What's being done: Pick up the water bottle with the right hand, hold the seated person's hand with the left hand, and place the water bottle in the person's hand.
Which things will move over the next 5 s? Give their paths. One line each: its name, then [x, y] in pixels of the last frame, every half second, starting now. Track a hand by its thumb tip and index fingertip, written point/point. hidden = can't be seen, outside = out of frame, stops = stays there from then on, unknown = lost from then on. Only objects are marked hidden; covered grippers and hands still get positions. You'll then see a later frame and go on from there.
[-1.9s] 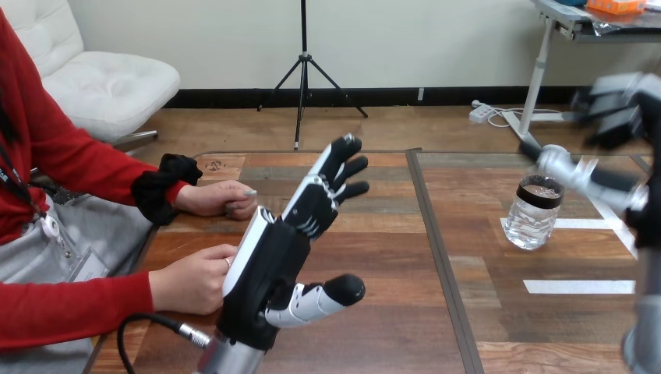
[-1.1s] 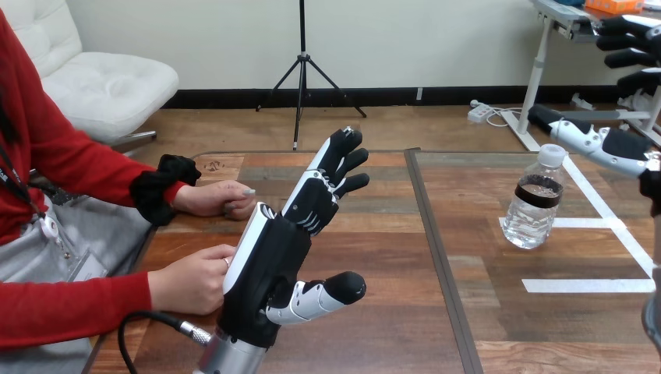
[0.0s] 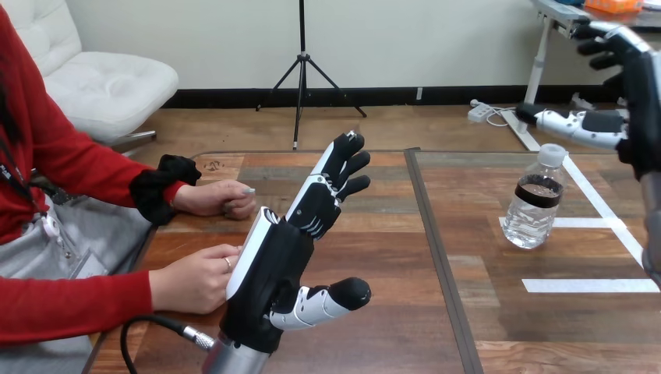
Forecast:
clear water bottle with black label: [535, 198] [535, 198] [535, 198] [535, 198] [535, 198] [535, 198] [534, 201] [523, 216] [516, 225] stops
left robot hand: [365, 291]/[354, 134] [369, 297]/[357, 136] [368, 301]/[354, 139] [364, 308]/[350, 151] [361, 314]/[346, 158] [358, 316]/[341, 157] [358, 316]/[341, 157] [359, 317]/[344, 158] [361, 318]/[344, 156] [361, 313]/[343, 152] [362, 309]/[345, 143]
right robot hand: [518, 112]/[576, 22] [504, 135]/[558, 64] [497, 169]/[552, 99] [503, 179]/[555, 120] [506, 183]/[557, 131] [503, 184]/[552, 134] [500, 187]/[541, 143] [495, 192]/[529, 156] [486, 196]/[518, 168] [474, 199]/[507, 177] [460, 208]/[489, 183]

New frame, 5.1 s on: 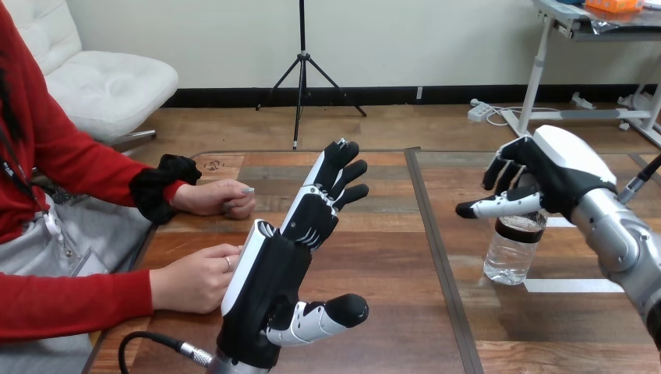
left robot hand: [362, 308]/[345, 142] [362, 305]/[343, 138] [359, 304]/[341, 137] [355, 303]/[339, 138] [351, 304]/[336, 139] [347, 304]/[334, 139] [345, 304]/[333, 140] [346, 305]/[335, 141] [343, 305]/[334, 140] stops
right robot hand: [458, 210]/[485, 184] [448, 213]/[470, 176] [455, 198]/[477, 151] [461, 189]/[491, 132] [461, 186]/[498, 128] [464, 188]/[508, 133] [469, 191]/[516, 140] [466, 198]/[515, 151] [464, 207]/[520, 165] [461, 217]/[524, 179] [459, 223]/[525, 189]
human hand, with ring on the left: [247, 248]/[244, 261] [246, 248]/[244, 261] [246, 248]/[244, 261] [245, 248]/[243, 261] [244, 248]/[243, 261] [243, 248]/[242, 262] [241, 249]/[240, 263] [238, 252]/[237, 265] [236, 249]/[236, 261] [235, 245]/[234, 257] [231, 243]/[231, 252]
human hand, with black scrunchie on the right: [253, 190]/[253, 201] [253, 191]/[253, 201] [253, 191]/[253, 202] [252, 191]/[252, 202] [254, 191]/[254, 202] [250, 196]/[249, 208] [226, 224]/[224, 236] [196, 257]/[188, 264] [195, 245]/[187, 254] [194, 233]/[186, 243] [195, 226]/[187, 235]

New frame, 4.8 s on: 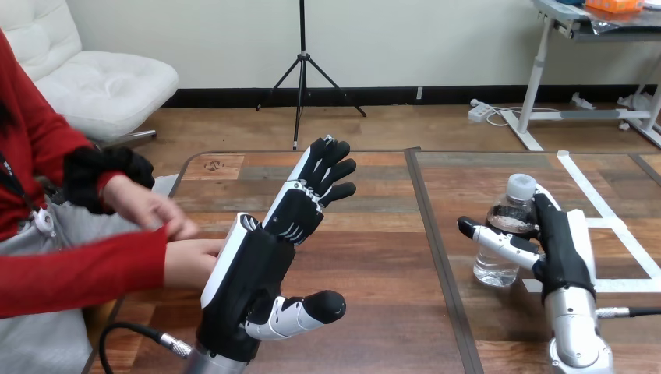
clear water bottle with black label: [507, 231] [504, 231] [501, 230] [500, 231] [498, 232] [498, 234] [503, 236] [508, 236] [508, 237] [508, 236] [494, 230]
left robot hand: [340, 305]/[332, 137] [339, 303]/[332, 136] [339, 302]/[332, 136] [339, 302]/[332, 135] [339, 302]/[332, 135] [339, 302]/[332, 135] [339, 301]/[332, 138] [339, 303]/[332, 139] [339, 304]/[330, 139] [338, 304]/[329, 142] [341, 300]/[333, 154]
right robot hand: [460, 222]/[527, 187] [457, 224]/[523, 192] [455, 227]/[520, 196] [457, 230]/[518, 203] [459, 234]/[516, 210] [462, 235]/[511, 215] [468, 233]/[508, 219] [472, 232]/[512, 222] [473, 232]/[512, 222] [472, 231]/[512, 221] [458, 227]/[502, 213]
human hand, with ring on the left: [233, 243]/[233, 255] [226, 243]/[228, 246] [219, 243]/[222, 237] [214, 233]/[219, 230] [209, 222]/[216, 224] [215, 224]/[222, 231] [234, 243]/[237, 255] [245, 253]/[245, 267] stops
human hand, with black scrunchie on the right: [193, 226]/[186, 237] [197, 224]/[188, 233] [201, 222]/[190, 230] [200, 220]/[190, 227] [199, 217]/[189, 224] [212, 210]/[205, 219] [240, 192]/[240, 205] [256, 177]/[258, 190] [259, 180]/[259, 192] stops

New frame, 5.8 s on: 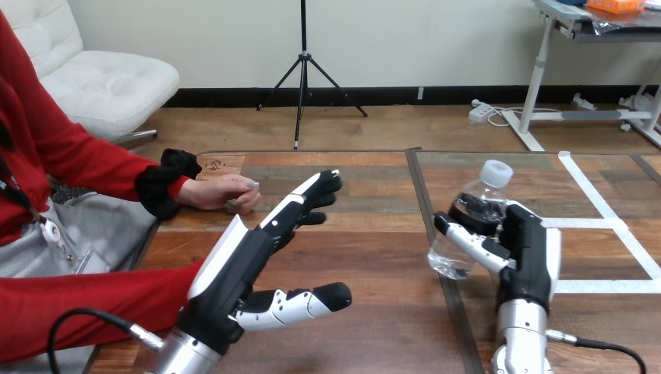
clear water bottle with black label: [471, 220] [461, 214] [456, 208] [456, 202] [452, 201] [446, 201] [443, 199] [445, 198] [445, 196] [448, 189] [452, 186]
left robot hand: [347, 294]/[338, 174] [341, 291]/[328, 169] [321, 286]/[310, 163] [299, 281]/[289, 159] [279, 284]/[277, 163] [260, 288]/[261, 167] [247, 296]/[253, 174] [235, 309]/[247, 189] [222, 321]/[239, 207] [214, 332]/[233, 225] [205, 339]/[222, 240]
right robot hand: [436, 219]/[484, 200] [427, 214]/[476, 195] [421, 209]/[470, 188] [421, 205]/[471, 184] [417, 202]/[467, 181] [411, 201]/[461, 180] [407, 200]/[458, 177] [409, 199]/[460, 176] [409, 197]/[461, 174] [411, 191]/[464, 168] [414, 188]/[467, 165]

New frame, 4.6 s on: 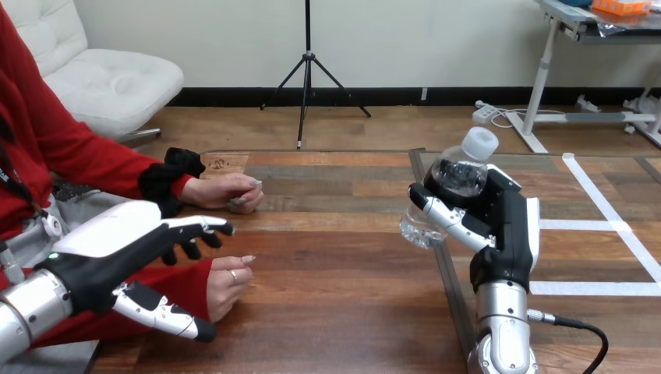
left robot hand: [213, 334]/[231, 228] [202, 340]/[220, 243] [199, 344]/[217, 246] [194, 350]/[214, 251] [188, 354]/[211, 251] [187, 356]/[211, 252] [186, 357]/[212, 253] [184, 355]/[211, 251] [180, 354]/[209, 254] [174, 345]/[204, 247] [169, 334]/[199, 238]
right robot hand: [412, 190]/[465, 166] [414, 188]/[468, 164] [416, 189]/[471, 164] [420, 186]/[474, 161] [422, 184]/[476, 159] [421, 187]/[475, 161] [419, 190]/[474, 164] [418, 193]/[472, 166] [418, 195]/[471, 170] [418, 192]/[473, 167] [418, 189]/[474, 163]

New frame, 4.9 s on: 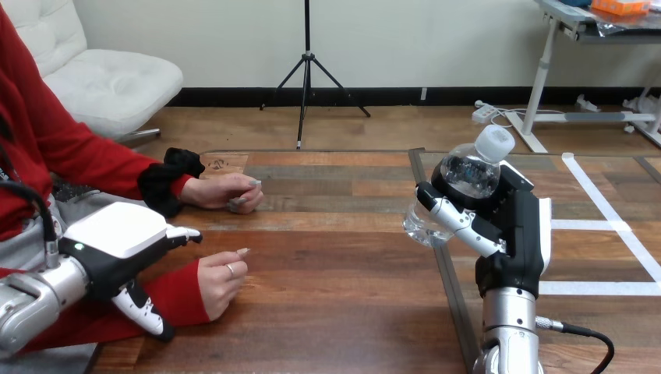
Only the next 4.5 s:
left robot hand: [169, 336]/[199, 239] [167, 329]/[195, 233] [164, 324]/[187, 236] [164, 323]/[185, 241] [164, 323]/[182, 249] [165, 323]/[190, 251] [166, 323]/[189, 249] [166, 324]/[190, 248] [166, 324]/[190, 248] [167, 323]/[194, 246]
human hand, with ring on the left: [249, 251]/[247, 267] [252, 252]/[249, 268] [252, 252]/[249, 268] [256, 255]/[251, 270] [263, 262]/[257, 276] [275, 271]/[264, 283] [280, 267]/[270, 279] stops

